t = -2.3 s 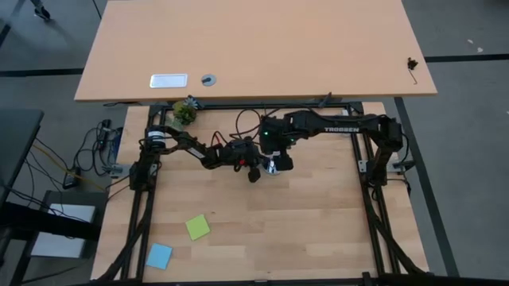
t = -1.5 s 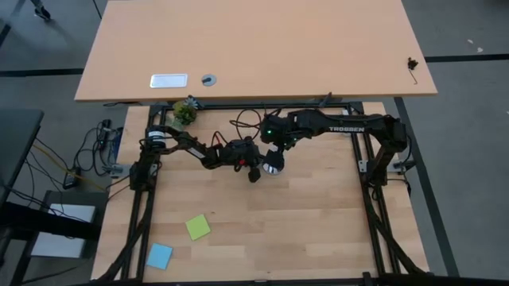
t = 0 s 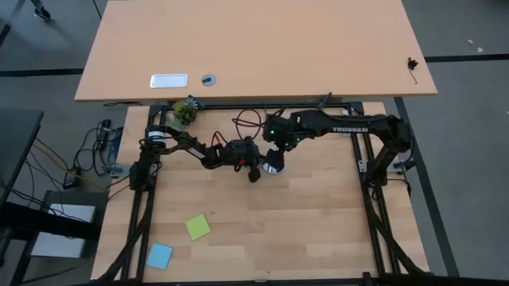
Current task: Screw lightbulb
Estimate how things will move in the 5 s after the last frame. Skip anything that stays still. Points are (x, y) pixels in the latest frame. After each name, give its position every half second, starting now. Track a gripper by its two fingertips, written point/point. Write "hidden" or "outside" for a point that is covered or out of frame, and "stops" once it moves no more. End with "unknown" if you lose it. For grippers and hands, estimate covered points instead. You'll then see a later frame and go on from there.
robot's right gripper: (270, 158)/(277, 146) (276, 155)/(274, 140) (276, 158)/(273, 144) (271, 155)/(275, 145) (268, 152)/(274, 141) (270, 151)/(269, 137) (274, 157)/(272, 144) (269, 153)/(274, 144) (273, 152)/(272, 138) (275, 159)/(273, 146) (269, 155)/(275, 146)

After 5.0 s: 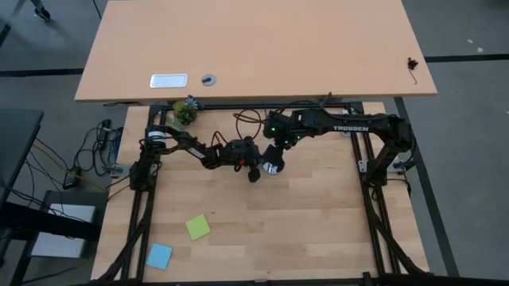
robot's left gripper: (268, 160)/(268, 160) (268, 160)/(268, 160) (268, 160)/(268, 160) (267, 160)/(267, 160) (268, 159)/(268, 160) (267, 159)/(267, 160) (267, 161)/(267, 161) (264, 157)/(264, 157) (254, 152)/(254, 153) (251, 155)/(251, 156) (251, 156)/(251, 156)
robot's right gripper: (269, 155)/(275, 146) (275, 155)/(274, 141) (275, 157)/(273, 145) (269, 154)/(275, 144) (268, 145)/(272, 135) (270, 145)/(271, 140) (268, 145)/(268, 144) (266, 149)/(266, 148) (264, 155)/(264, 154) (265, 163)/(265, 162) (267, 165)/(267, 164)

